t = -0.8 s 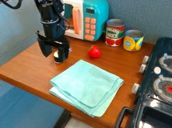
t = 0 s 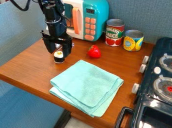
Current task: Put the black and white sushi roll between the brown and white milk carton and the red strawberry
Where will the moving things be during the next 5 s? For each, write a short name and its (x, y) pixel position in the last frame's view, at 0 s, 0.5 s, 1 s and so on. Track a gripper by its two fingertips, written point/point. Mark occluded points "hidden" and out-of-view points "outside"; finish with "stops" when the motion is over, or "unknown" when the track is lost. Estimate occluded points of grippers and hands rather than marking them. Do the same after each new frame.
black and white sushi roll: (59, 57) (59, 57) (59, 57) (61, 58) (63, 59) (67, 49) (71, 39) (72, 38) (72, 43) (74, 47) (76, 49)
black robot gripper: (51, 53)/(66, 57) (51, 53)/(65, 57) (51, 53)/(65, 56) (55, 58)/(67, 62) (58, 63)/(68, 67) (62, 53)/(71, 57) (66, 43)/(75, 46) (67, 42)/(76, 45) (66, 47)/(76, 49) (69, 51)/(78, 53) (70, 53)/(80, 56)

